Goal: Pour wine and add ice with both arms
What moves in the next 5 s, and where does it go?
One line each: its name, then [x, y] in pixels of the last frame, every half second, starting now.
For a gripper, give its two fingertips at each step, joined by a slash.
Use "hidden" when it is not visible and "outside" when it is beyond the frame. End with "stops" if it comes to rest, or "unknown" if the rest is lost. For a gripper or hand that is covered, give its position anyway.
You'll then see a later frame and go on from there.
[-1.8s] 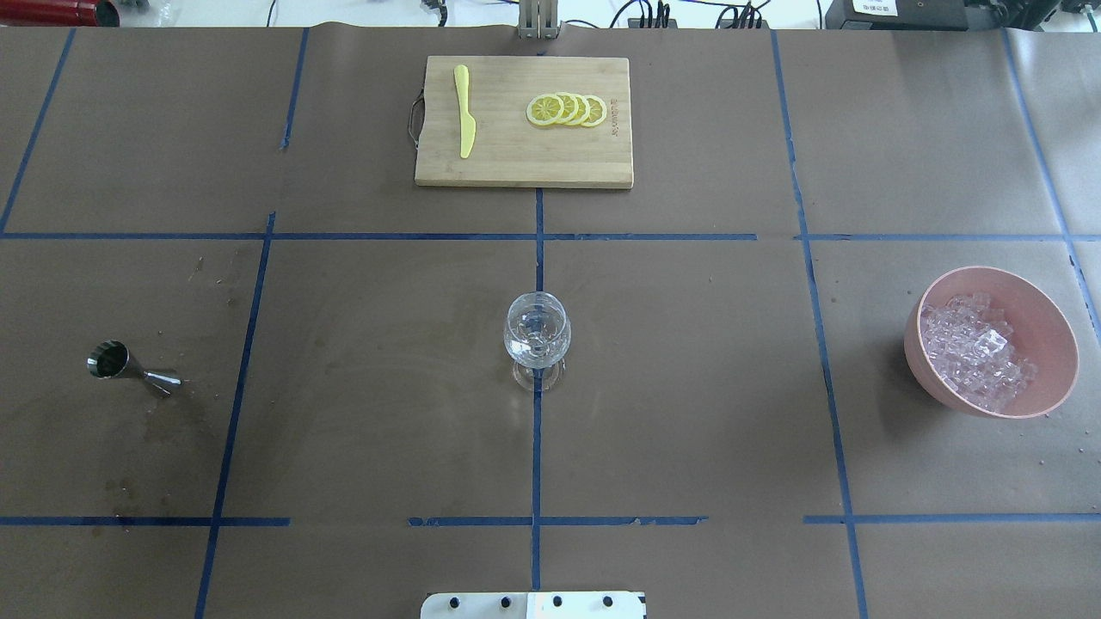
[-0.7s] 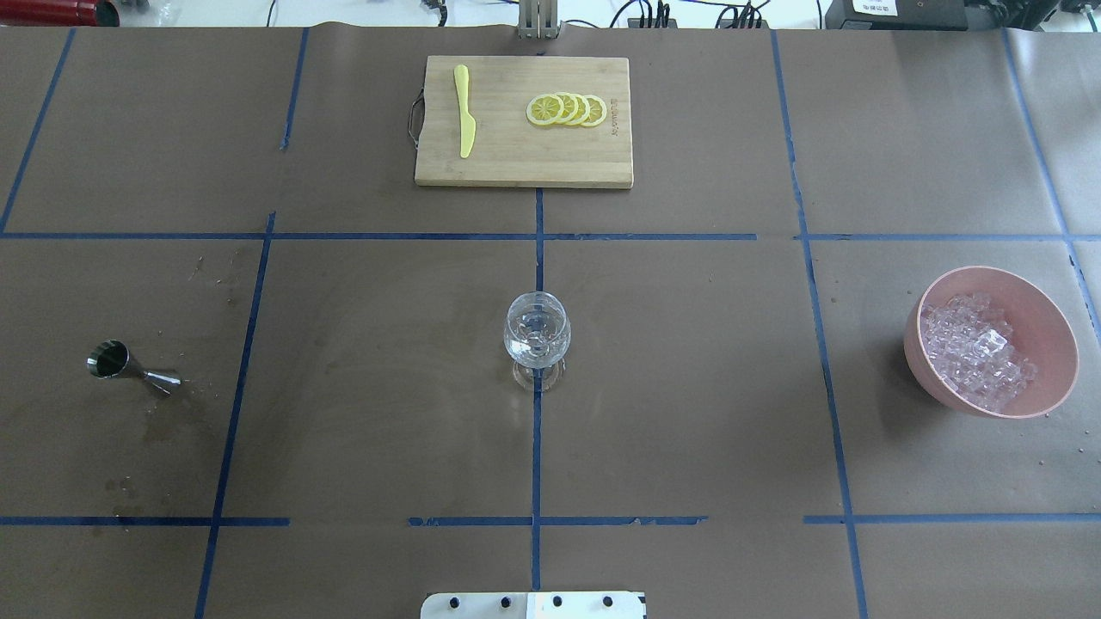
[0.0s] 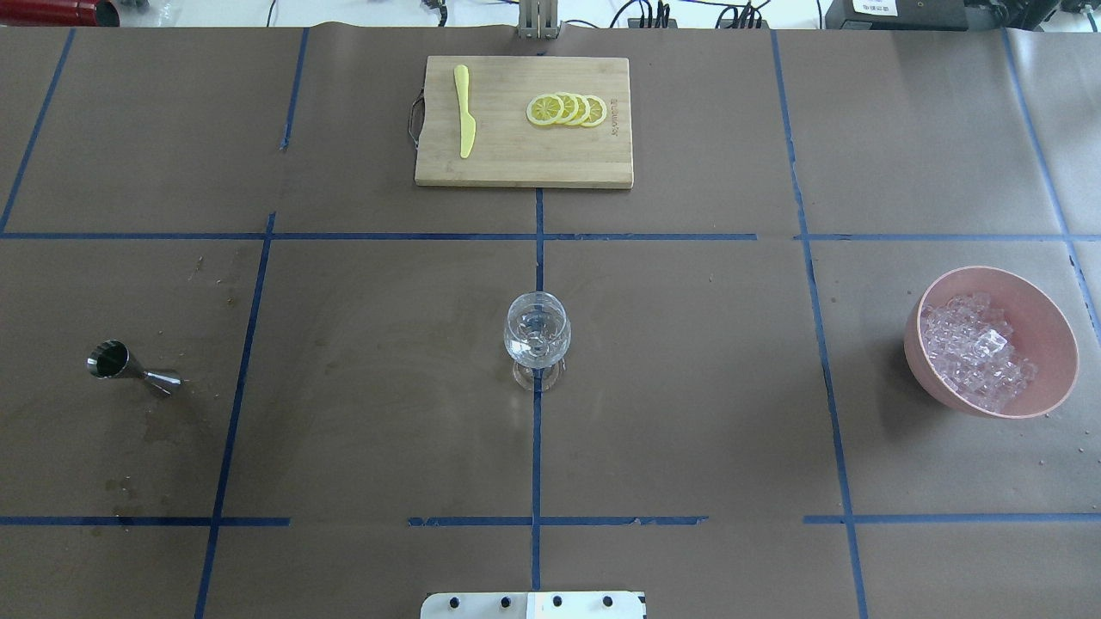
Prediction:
robot's left gripper: outside outside outside/[14, 298] outside outside/[45, 383] [62, 363]/[119, 386] [95, 365]/[156, 383] [81, 353]/[148, 365] [118, 356]/[183, 366] [112, 355]/[174, 365] [128, 352]/[166, 358]

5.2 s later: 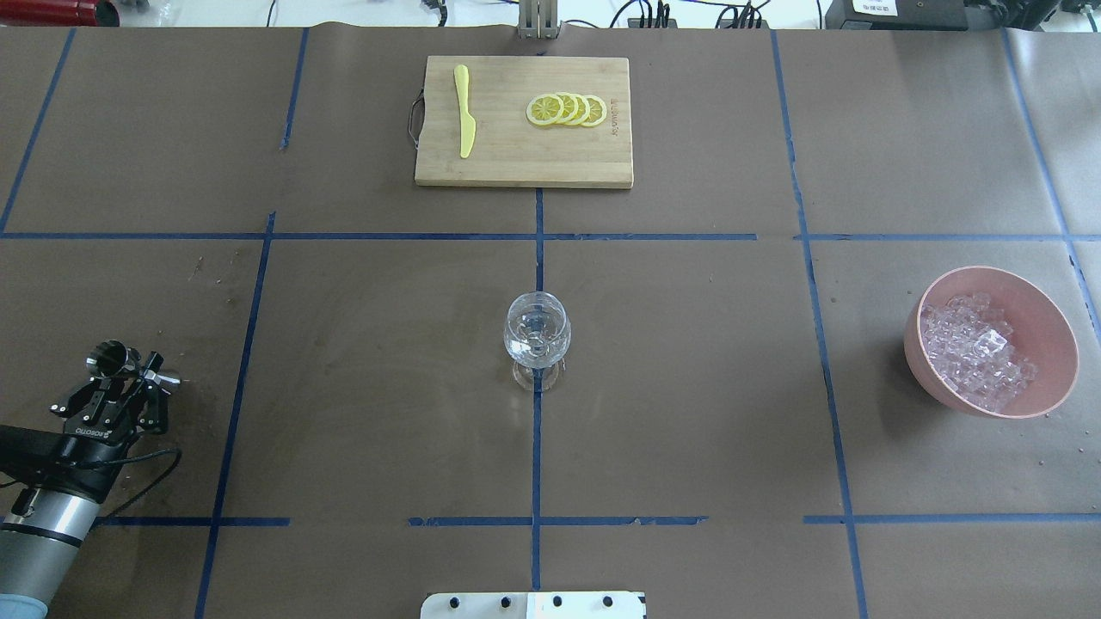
steel jigger: [134, 368] [131, 363] [200, 357] [276, 351] [361, 334] [409, 318] [447, 318] [471, 316] [477, 313] stops
robot's left gripper: [136, 352]/[158, 355] [142, 350]/[157, 353] [179, 340]/[195, 343] [288, 337]/[303, 341] [377, 321]/[392, 327] [416, 307]/[433, 315] [452, 307]/[468, 317] [468, 303]/[481, 314] [472, 298]/[483, 311] [471, 297]/[481, 311] [471, 287]/[478, 302]

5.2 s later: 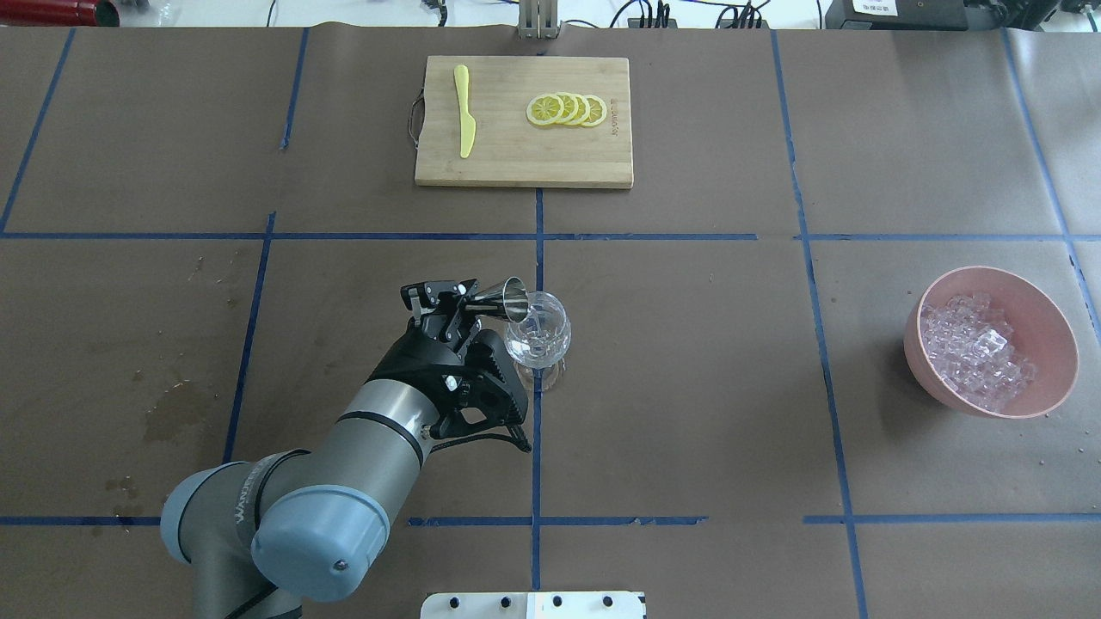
steel jigger: [482, 304] [477, 298] [473, 292] [470, 285] [468, 278] [444, 267] [332, 281] [208, 303] [94, 326] [108, 343] [115, 350]
robot's left gripper: [471, 286]/[478, 301] [471, 279]/[474, 294] [476, 272]/[477, 287] [472, 264]/[470, 279] [472, 257]/[469, 272] [445, 245]/[451, 261] [341, 274]/[355, 285] [176, 295]/[192, 300] [112, 316]/[127, 320] [126, 337]/[140, 341] [132, 342]/[145, 346]

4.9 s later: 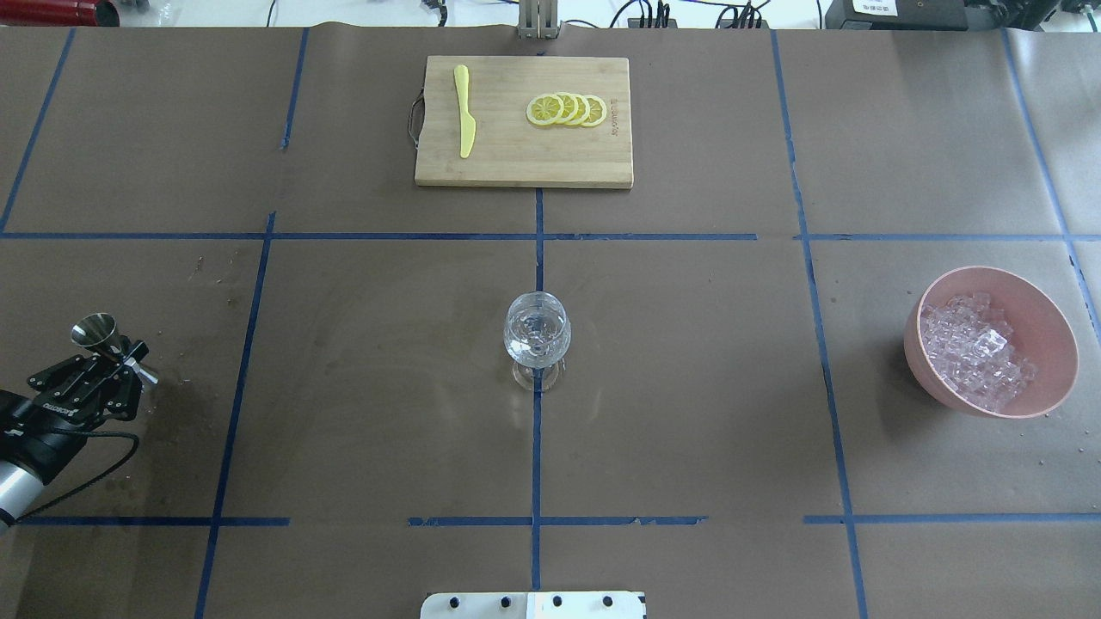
steel jigger: [114, 349] [121, 357] [124, 363] [127, 370] [124, 380] stops
robot's left gripper: [131, 341]/[145, 345] [140, 351]/[154, 355] [143, 355]/[156, 359] [143, 360]/[160, 365] [136, 361]/[167, 371] [131, 363]/[173, 378] [116, 385]/[162, 409] [101, 413]/[146, 442] [9, 407]/[59, 437] outside/[6, 400] outside/[2, 343]
robot's right gripper: outside outside outside outside outside outside outside outside outside [1075, 265]/outside [1009, 299]/[1071, 290]

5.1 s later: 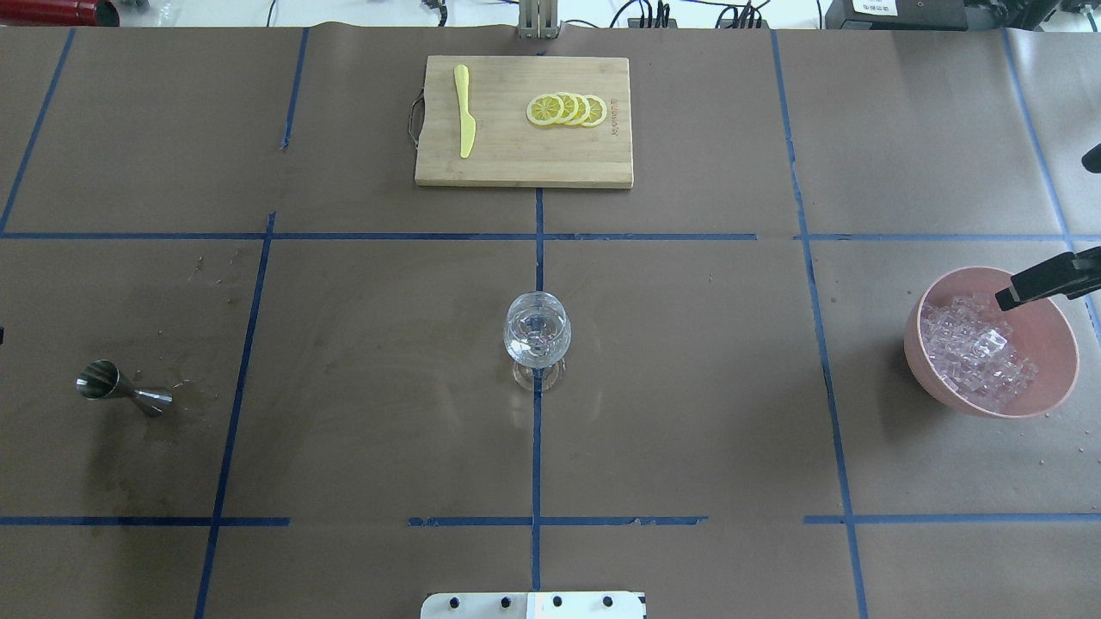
clear ice cube: [991, 342] [991, 342] [991, 342] [991, 342] [991, 342] [990, 344] [988, 347] [987, 346] [965, 296] [853, 260] [729, 254]
robot's left gripper: outside/[1, 337] outside outside outside outside outside outside outside outside outside/[0, 315] outside
robot's right gripper: [1001, 303]/[1062, 292] [963, 318]/[1025, 300] [962, 331]/[1022, 310] [966, 354]/[1017, 335] [966, 358]/[1016, 340] [966, 358]/[1012, 341] [968, 356]/[1002, 343] [977, 352]/[992, 347] [961, 302]/[976, 299] [843, 251]/[861, 252] [713, 250]/[732, 255]

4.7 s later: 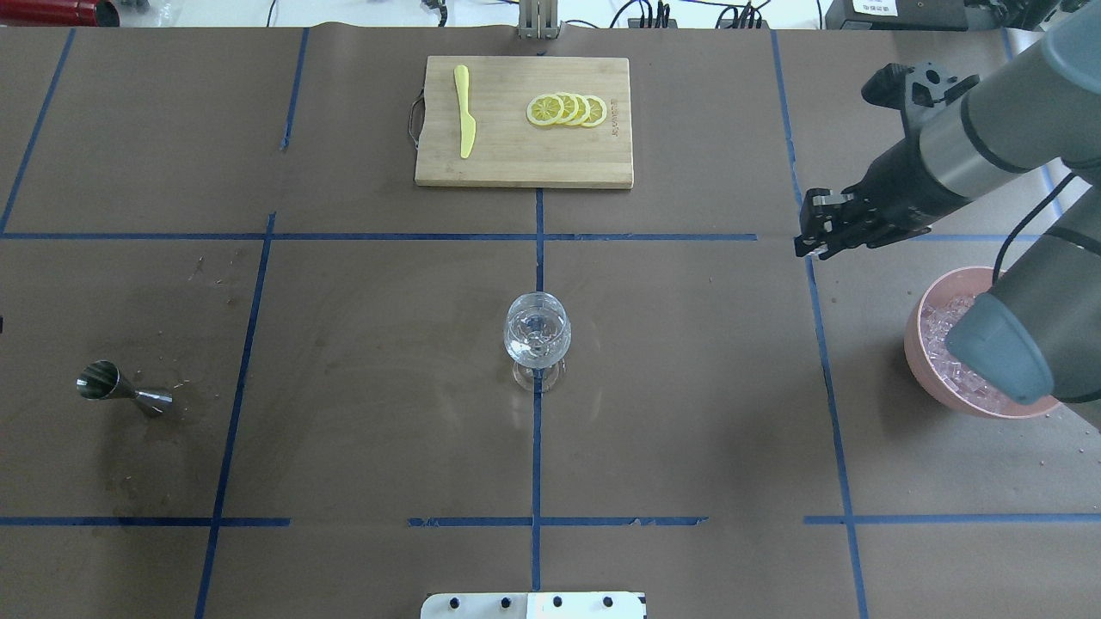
clear ice cube: [810, 251] [694, 258] [600, 274] [577, 285] [554, 296] [537, 320] [537, 330] stops
robot's left gripper: outside/[0, 324] outside outside outside outside outside outside outside outside outside outside
robot's right gripper: [795, 250]/[813, 252] [673, 257]/[693, 262] [585, 274]/[606, 281] [552, 299]/[572, 306] [524, 300]/[545, 307] [506, 291]/[556, 308] [575, 258]/[651, 286] [789, 212]/[861, 228] [1017, 201]/[1092, 196] outside outside

